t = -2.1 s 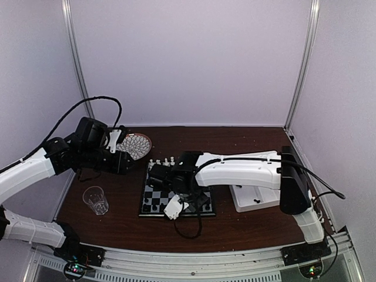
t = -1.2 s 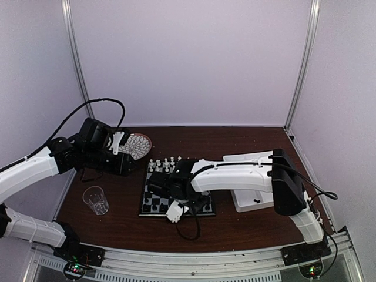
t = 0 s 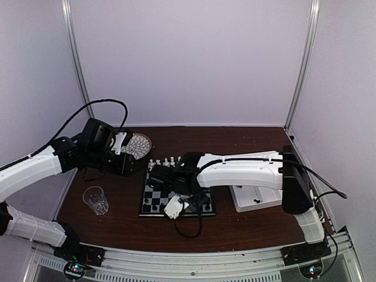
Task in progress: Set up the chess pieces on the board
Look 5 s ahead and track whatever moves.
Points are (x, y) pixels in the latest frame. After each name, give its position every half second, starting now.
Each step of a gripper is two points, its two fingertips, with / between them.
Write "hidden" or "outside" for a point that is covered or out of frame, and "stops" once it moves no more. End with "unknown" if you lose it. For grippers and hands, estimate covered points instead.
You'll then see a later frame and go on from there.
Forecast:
black chess bishop: hidden (192, 203) (192, 203) (192, 203) (192, 203) (192, 203) (189, 201) (187, 191) (190, 175) (193, 172) (195, 170)
robot's left gripper: (132, 167)/(141, 168) (148, 167)/(157, 169) (184, 186)/(192, 189) (186, 195)/(194, 198) (187, 201)/(195, 204) (187, 204)/(194, 207) (186, 203)/(190, 205) (183, 192)/(187, 194) (187, 176)/(191, 178) (190, 173)/(194, 174) (192, 171)/(196, 172)
robot's right gripper: (196, 200)/(191, 194) (225, 159)/(224, 151) (252, 154)/(256, 146) (250, 152)/(255, 143) (250, 151)/(255, 143) (250, 152)/(254, 144) (250, 153)/(254, 145) (238, 160)/(241, 153) (213, 155)/(215, 156) (201, 159)/(203, 162) (196, 160)/(197, 164)

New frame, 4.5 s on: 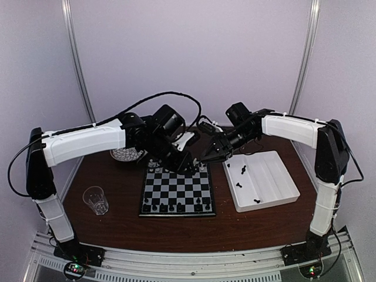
black chess bishop: (193, 172) (195, 170) (196, 170) (196, 184) (193, 202) (190, 204) (190, 207) stops
robot's left gripper: (191, 172)/(194, 173) (192, 171)/(196, 172) (192, 169)/(196, 170) (157, 169)/(177, 179) (118, 163)/(141, 168) (118, 165)/(141, 169) (119, 165)/(141, 170) (120, 167)/(142, 171) (123, 163)/(145, 168) (119, 154)/(138, 158) (126, 152)/(143, 156)
robot's right gripper: (201, 159)/(203, 162) (196, 161)/(197, 164) (195, 162)/(195, 163) (197, 182)/(198, 182) (189, 204)/(189, 202) (187, 203)/(187, 201) (188, 207)/(188, 205) (188, 209)/(188, 204) (197, 182)/(198, 174) (241, 171)/(243, 166) (238, 184)/(241, 179)

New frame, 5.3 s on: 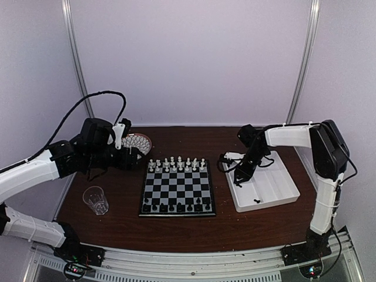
black chess pawn: (239, 185) (239, 185) (237, 179) (229, 155) (223, 137) hidden hidden hidden (207, 200) stops
robot's left gripper: (127, 153)/(144, 156) (128, 155)/(144, 158) (128, 155)/(145, 158) (143, 159)/(157, 162) (199, 136)/(212, 145) (204, 126)/(216, 134) (208, 121)/(217, 127) (206, 125)/(215, 130) (176, 135)/(187, 141) (149, 147)/(161, 152) (141, 153)/(153, 159)
robot's right gripper: (236, 183)/(238, 178) (236, 186)/(238, 181) (236, 186)/(239, 183) (237, 177)/(238, 175) (216, 130)/(217, 131) (212, 121)/(213, 124) (213, 120)/(213, 123) (214, 122)/(214, 126) (231, 164)/(232, 161) (221, 201)/(220, 196) (211, 197)/(210, 192)

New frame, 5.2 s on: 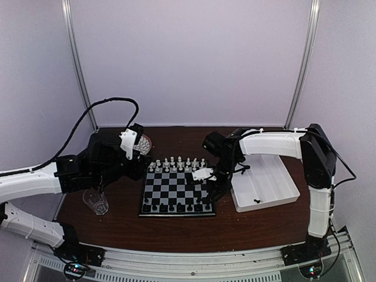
black chess pawn: (207, 200) (207, 200) (204, 192) (187, 189) (189, 199) stops
robot's left gripper: (140, 153)/(152, 158) (137, 153)/(149, 158) (136, 155)/(148, 160) (133, 156)/(145, 161) (129, 157)/(141, 162) (129, 158)/(141, 162) (132, 160)/(145, 165) (143, 162)/(155, 167) (148, 162)/(159, 168) stops
robot's right gripper: (210, 198)/(209, 192) (210, 199)/(209, 195) (206, 191)/(206, 189) (188, 188)/(187, 186) (189, 198)/(188, 196) (191, 202)/(190, 198) (199, 177)/(198, 171) (240, 168)/(242, 163) (245, 174)/(243, 166) (244, 168)/(243, 164) (240, 171)/(239, 168)

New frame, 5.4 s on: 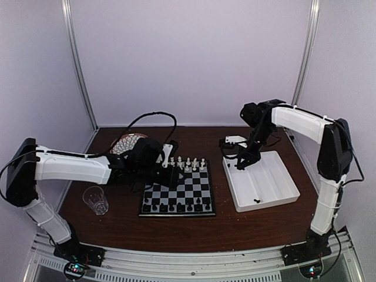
black chess pawn: (237, 166) hidden hidden hidden hidden hidden hidden (230, 210) (233, 214) (234, 216) hidden
robot's left gripper: (176, 174)/(186, 176) (225, 164)/(230, 162) (234, 166)/(238, 162) (235, 168)/(238, 165) (237, 166)/(239, 164) (237, 165)/(238, 164) (232, 166)/(232, 166) (226, 165)/(226, 165) (192, 153)/(197, 153) (173, 171)/(180, 172) (169, 167)/(176, 167)
robot's right gripper: (239, 169)/(239, 166) (241, 170)/(241, 167) (240, 166)/(240, 163) (239, 169)/(240, 165) (239, 169)/(239, 166) (238, 169)/(239, 165) (240, 171)/(241, 166) (240, 172)/(241, 167) (237, 194)/(236, 189) (240, 218)/(236, 211) (241, 219)/(239, 212)

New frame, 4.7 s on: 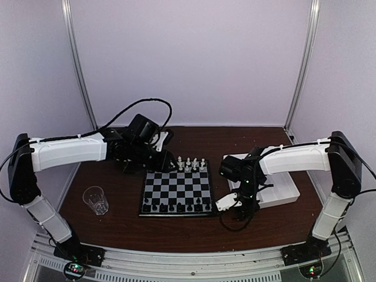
black chess pawn: (234, 216) hidden hidden hidden (222, 183) (218, 180) (215, 180) (199, 174) (182, 181) (176, 194) (179, 199)
robot's left gripper: (171, 167)/(178, 168) (168, 168)/(175, 169) (168, 168)/(175, 169) (176, 175)/(182, 175) (203, 178)/(208, 176) (212, 177)/(216, 175) (216, 176)/(217, 175) (196, 171)/(197, 171) (170, 188)/(171, 189) (176, 192)/(177, 193) (180, 197)/(181, 197)
robot's right gripper: (242, 219)/(238, 212) (240, 220)/(238, 213) (239, 220)/(237, 215) (232, 206)/(232, 203) (220, 182)/(220, 178) (218, 181)/(219, 178) (218, 181)/(219, 178) (238, 186)/(239, 176) (243, 192)/(243, 183) stops

